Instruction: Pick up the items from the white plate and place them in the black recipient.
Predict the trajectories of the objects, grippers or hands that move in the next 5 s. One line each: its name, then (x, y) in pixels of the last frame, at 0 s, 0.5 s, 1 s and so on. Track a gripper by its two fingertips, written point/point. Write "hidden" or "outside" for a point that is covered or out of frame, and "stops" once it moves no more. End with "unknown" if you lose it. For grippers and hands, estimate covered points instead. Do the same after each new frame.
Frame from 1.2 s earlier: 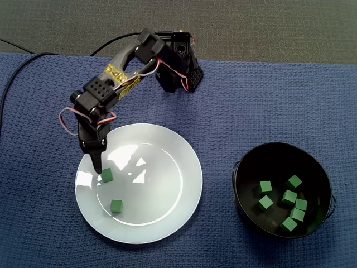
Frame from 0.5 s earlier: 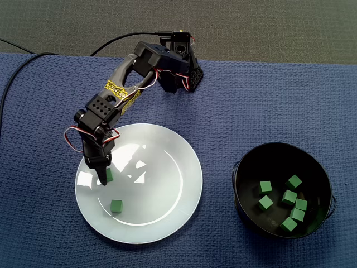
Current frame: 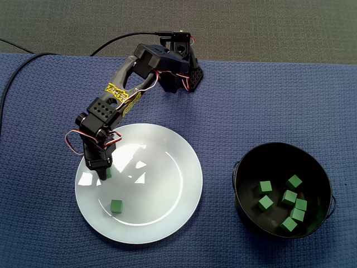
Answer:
green cube: (105, 173) (99, 159) (175, 166) (278, 185) (275, 194) (273, 197) stops
green cube: (117, 206) (117, 206) (117, 206) (117, 206) (117, 206) (117, 206) (117, 206) (117, 206) (111, 205) (106, 200) (229, 162)
gripper: (101, 164)/(101, 171) (88, 160)/(87, 161) (204, 132)/(205, 131) (273, 185)/(274, 186) (220, 180)/(244, 188) (99, 201)/(120, 208) (100, 206)/(120, 214) (98, 205)/(115, 213) (99, 207)/(100, 207) (98, 205)/(99, 206) (217, 151)/(218, 151)

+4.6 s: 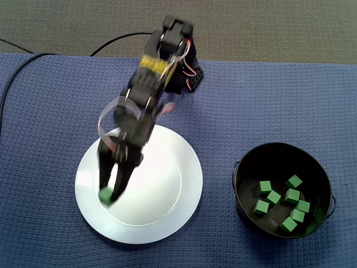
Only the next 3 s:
green cube: (106, 196) (260, 153) (272, 171) (281, 185) stops
gripper: (100, 196)/(101, 197) (253, 151)/(254, 152) (269, 176)/(277, 185) (238, 149)/(261, 150) (185, 150)/(198, 150) (176, 126)/(177, 126) (175, 119)/(178, 119)

